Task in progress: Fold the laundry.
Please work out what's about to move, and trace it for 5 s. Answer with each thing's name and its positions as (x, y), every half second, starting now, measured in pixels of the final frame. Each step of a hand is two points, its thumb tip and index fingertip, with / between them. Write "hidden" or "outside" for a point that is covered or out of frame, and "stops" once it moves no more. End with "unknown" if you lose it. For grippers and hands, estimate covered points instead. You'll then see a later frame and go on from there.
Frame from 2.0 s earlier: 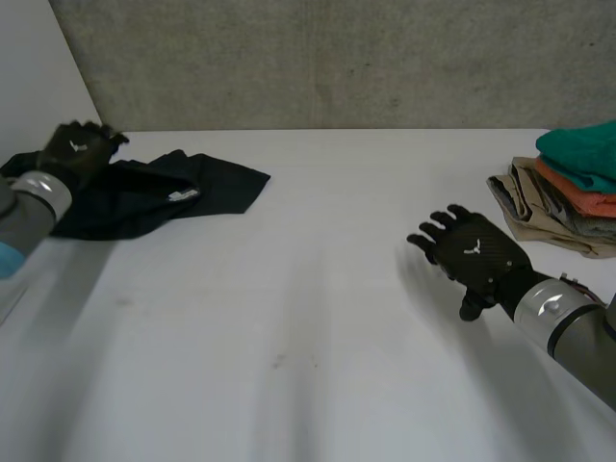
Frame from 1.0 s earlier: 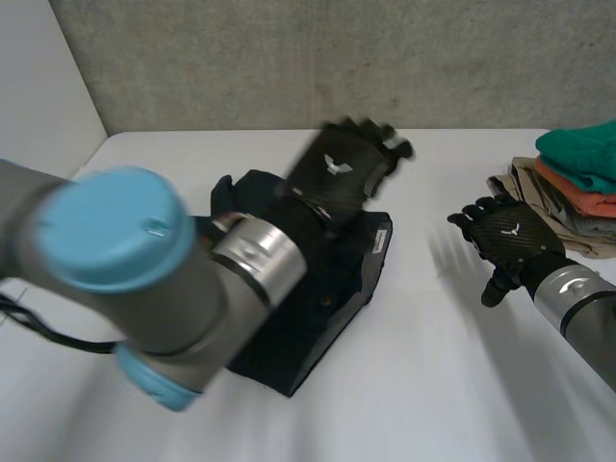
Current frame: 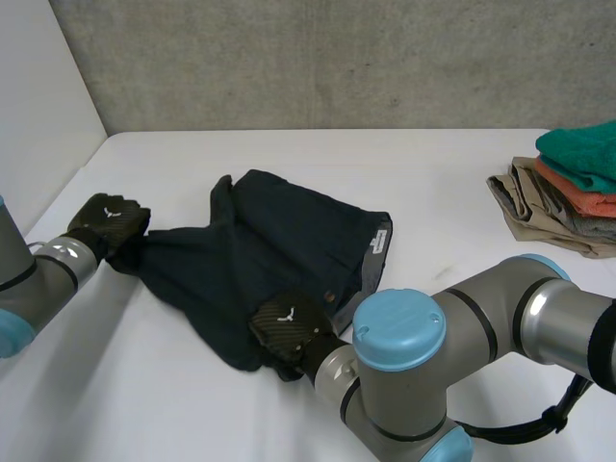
dark navy shorts: (268, 266) (290, 210) (337, 217) (319, 80) (326, 203) (327, 228) (327, 228) (330, 230) (334, 250) (340, 264) (343, 212)
left robot hand: (132, 250)/(145, 229) (151, 142)/(169, 118) (208, 160)/(220, 141) (178, 63)/(186, 37) (214, 235)/(230, 200) (241, 302)/(257, 274) (242, 278)/(254, 254) (231, 243)/(243, 220) (214, 267)/(228, 239) (205, 274)/(219, 243) (222, 165)/(234, 134)
right robot hand: (274, 358)/(256, 333) (416, 172)/(395, 141) (450, 158)/(435, 135) (468, 68)/(457, 39) (441, 239)/(424, 212) (434, 276)/(415, 250) (437, 279)/(418, 247) (442, 291)/(424, 256) (457, 291)/(438, 258) (471, 269)/(452, 239) (461, 170)/(447, 141)

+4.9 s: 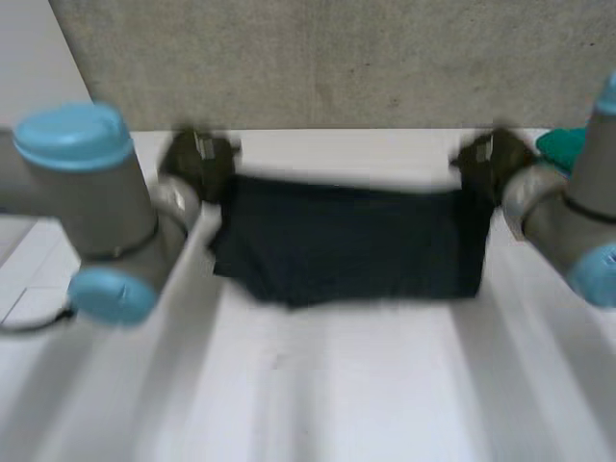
dark navy shorts: (348, 241) (322, 99) (332, 263) (342, 281) (346, 251) (359, 244) (387, 253) (335, 261) (334, 261) stops
left robot hand: (225, 183)/(238, 154) (210, 91)/(219, 53) (212, 323)/(224, 296) (217, 274)/(228, 247) (242, 198)/(256, 153) (250, 206)/(269, 134) (244, 230)/(266, 137) (239, 189)/(250, 83) (288, 236)/(306, 161) (298, 241)/(328, 173) (318, 221)/(368, 133)
right robot hand: (468, 191)/(453, 164) (435, 89)/(422, 50) (442, 292)/(429, 266) (455, 288)/(440, 265) (452, 237)/(436, 205) (463, 223)/(447, 187) (491, 214)/(475, 187) (295, 248)/(274, 188) (386, 256)/(357, 174) (400, 262)/(365, 184) (394, 278)/(359, 203)

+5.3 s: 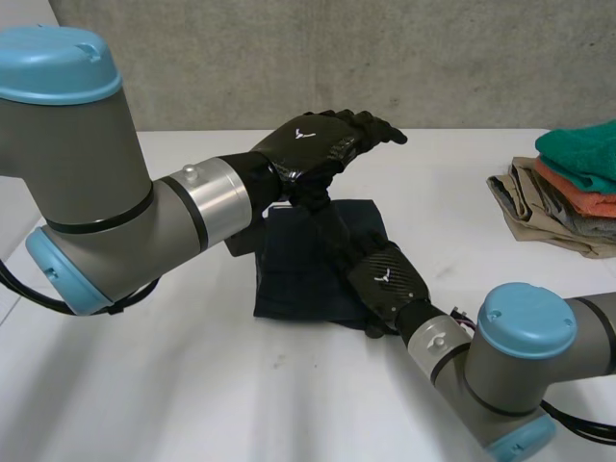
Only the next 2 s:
dark navy shorts: (332, 266) (329, 257) (337, 202) (437, 148) (579, 115)
left robot hand: (341, 241)/(404, 141) (337, 243)/(396, 145) (334, 223)/(388, 119) (331, 209)/(383, 99) (328, 206)/(383, 90)
right robot hand: (366, 322)/(337, 262) (364, 289)/(342, 246) (376, 202)/(360, 160) (383, 149)/(371, 108) outside

